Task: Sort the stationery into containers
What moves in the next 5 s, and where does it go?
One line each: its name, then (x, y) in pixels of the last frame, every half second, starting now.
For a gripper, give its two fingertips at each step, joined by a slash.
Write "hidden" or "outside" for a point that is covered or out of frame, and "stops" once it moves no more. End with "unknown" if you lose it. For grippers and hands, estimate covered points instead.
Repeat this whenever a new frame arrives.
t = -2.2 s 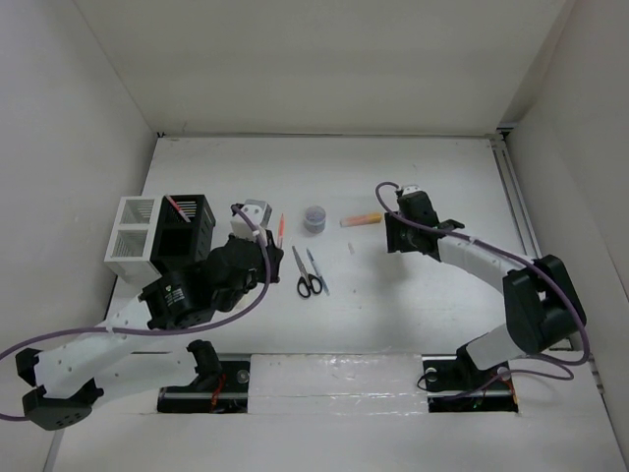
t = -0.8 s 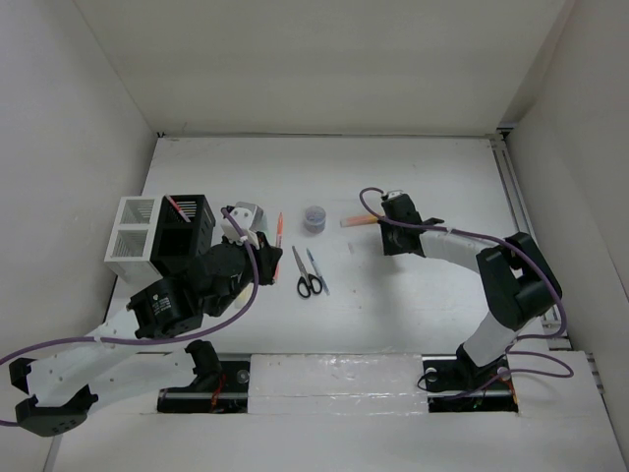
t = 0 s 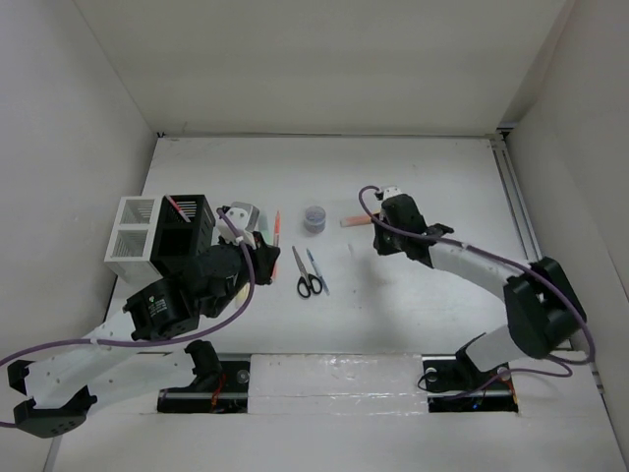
orange pen: (276, 245) (293, 249) (312, 250) stops
clear pen cap: hidden hidden (346, 193) (336, 197) (327, 202) stops
robot's left gripper: (274, 247)/(278, 248) (293, 251)/(297, 253) (313, 251)/(316, 253) (315, 252)/(318, 254) (312, 248)/(314, 250) stops
robot's right gripper: (376, 244)/(378, 243) (368, 195)/(369, 195) (356, 185)/(357, 186) (337, 190)/(338, 191) (330, 195)/(331, 195) stops

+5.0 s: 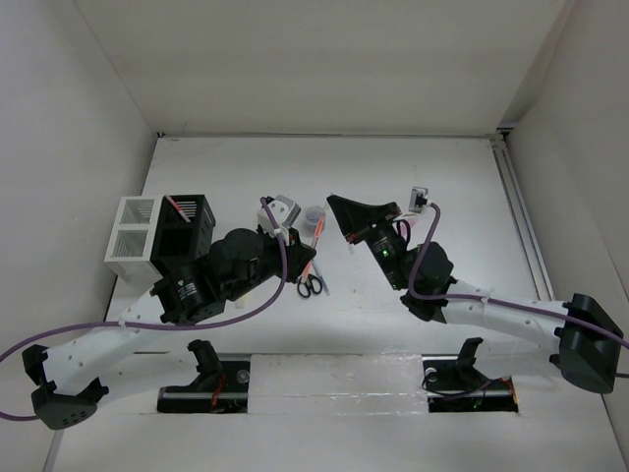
orange pen: (313, 249) (313, 249) (310, 246) (306, 245) (305, 245) (304, 246) (304, 246) (301, 248) (299, 250) (299, 250) (305, 228)
clear pen cap: (327, 202) (324, 204) (321, 207) (319, 210) (317, 213) (316, 216) (316, 216) (312, 220) (310, 222) (311, 221) (314, 199)
robot's left gripper: (312, 248)/(314, 250) (311, 248)/(314, 250) (309, 248)/(312, 250) (306, 246)/(309, 248) (305, 247)/(308, 249) (302, 245)/(305, 247) (302, 246)/(305, 248) (298, 250)/(302, 252) (296, 249)/(299, 251) (296, 248)/(299, 250) (302, 234)/(305, 236)
robot's right gripper: (330, 195)/(332, 195) (327, 198)/(328, 197) (323, 201)/(324, 201) (322, 205)/(323, 205) (317, 211)/(318, 210) (317, 212)/(317, 212) (316, 214)/(317, 214) (311, 218)/(312, 218) (310, 219)/(311, 218) (310, 217)/(311, 217) (306, 231)/(311, 228)

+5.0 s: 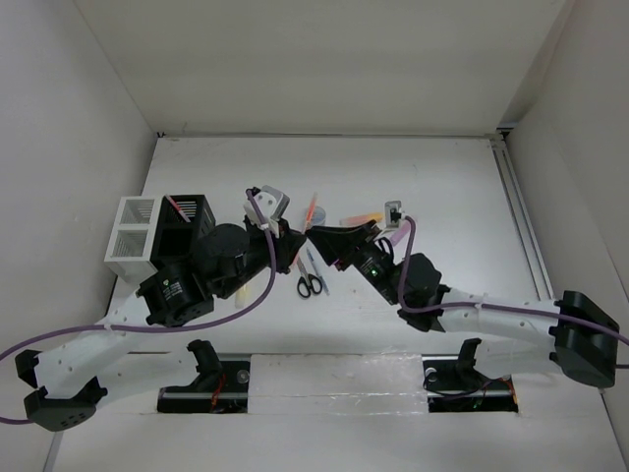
orange pen: (306, 227) (292, 209) hidden (163, 171) (165, 181) (171, 190) (174, 199) (176, 206) hidden (177, 207) (177, 207)
clear pen cap: (314, 199) (294, 180) hidden (147, 153) (149, 164) (158, 173) (162, 184) (166, 195) hidden (166, 197) (166, 197)
robot's left gripper: (302, 233)/(305, 235) (290, 210)/(294, 211) (180, 173)/(183, 171) (168, 177)/(170, 175) (171, 189)/(173, 187) (173, 195)/(176, 193) (180, 204)/(182, 203) (174, 210)/(184, 202) (158, 183)/(190, 158) (190, 203)/(226, 183) (301, 246)/(340, 238)
robot's right gripper: (306, 231)/(312, 228) (321, 235)/(331, 229) (332, 239)/(344, 234) (336, 245)/(348, 240) (349, 244)/(360, 239) (357, 241)/(367, 236) (358, 242)/(369, 236) (358, 243)/(369, 237) (340, 234)/(362, 226) (354, 227)/(387, 229) (399, 219)/(435, 224)

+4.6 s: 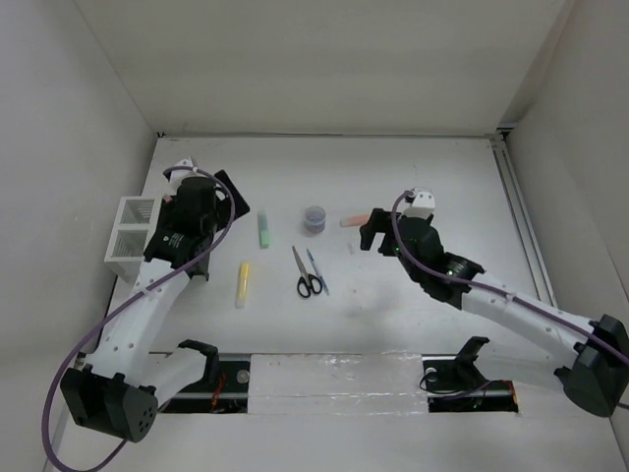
blue pen: (317, 271) (317, 271) (317, 271) (317, 271) (317, 271) (317, 271) (317, 271) (319, 271) (326, 268) (331, 266) (330, 266)
robot's left gripper: (206, 218)/(240, 199) (305, 251)/(343, 239) (307, 262)/(339, 247) (310, 257)/(338, 243) (309, 262)/(336, 248) (309, 267)/(334, 253) (312, 267)/(335, 255) (316, 267)/(334, 258) (321, 267)/(332, 261) (327, 266)/(333, 263) (327, 267)/(331, 266)
robot's right gripper: (362, 227)/(396, 229) (408, 220)/(444, 226) (413, 225)/(450, 228) (409, 229)/(445, 231) (404, 232)/(440, 232) (403, 231)/(438, 231) (403, 230)/(438, 230) (403, 230)/(437, 229) (403, 231)/(438, 231) (407, 231)/(441, 230) (410, 230)/(443, 230)

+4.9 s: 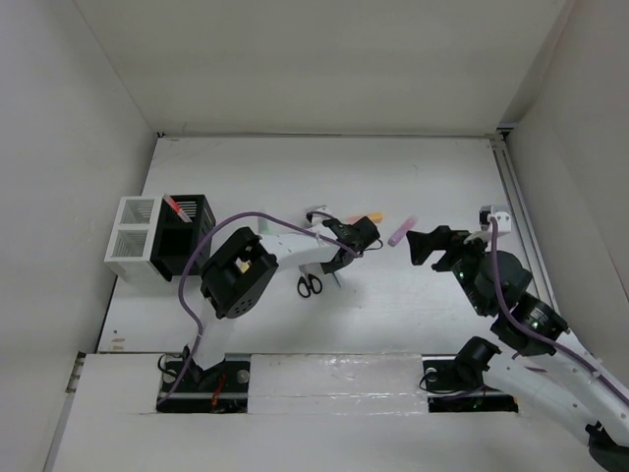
blue pen: (330, 265) (331, 266) (333, 267) (337, 275) (336, 279) (310, 265) (269, 232) (264, 237) stops
robot's left gripper: (327, 267)/(332, 265) (328, 269)/(333, 267) (329, 270)/(334, 268) (346, 279)/(348, 278) (332, 283)/(334, 283) (313, 258)/(316, 258) (271, 225)/(274, 226) (263, 239)/(266, 240) (267, 241)/(270, 242) (268, 241)/(271, 242) (260, 239)/(263, 240)
robot's right gripper: (409, 230)/(442, 230) (412, 230)/(445, 230) (414, 231)/(446, 231) (417, 232)/(449, 232) (412, 230)/(445, 231) (389, 228)/(421, 228) (350, 228)/(378, 221) (339, 245)/(363, 237) (340, 249)/(358, 243) (344, 250)/(354, 246) (347, 247)/(349, 247)

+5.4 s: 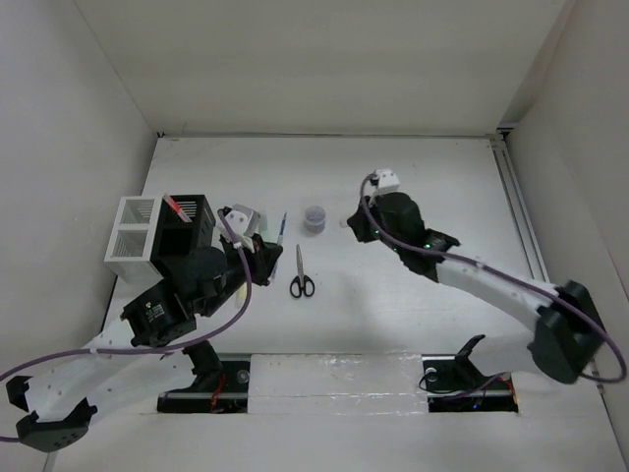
blue pen: (278, 246) (301, 256) (310, 260) stops
clear pen cap: hidden (343, 209) (343, 207) (338, 210) (330, 215) (328, 214) stops
robot's left gripper: (280, 246)/(282, 247) (300, 254)/(303, 256) (312, 259)/(314, 261) stops
robot's right gripper: (350, 219)/(351, 219) (344, 207)/(345, 208) (344, 205)/(344, 205) (337, 210)/(337, 210) (330, 215)/(330, 215) (328, 213)/(329, 213) (329, 212)/(329, 212) (324, 215)/(324, 215) (333, 208)/(333, 208) (328, 210)/(329, 210) (327, 211)/(327, 211)

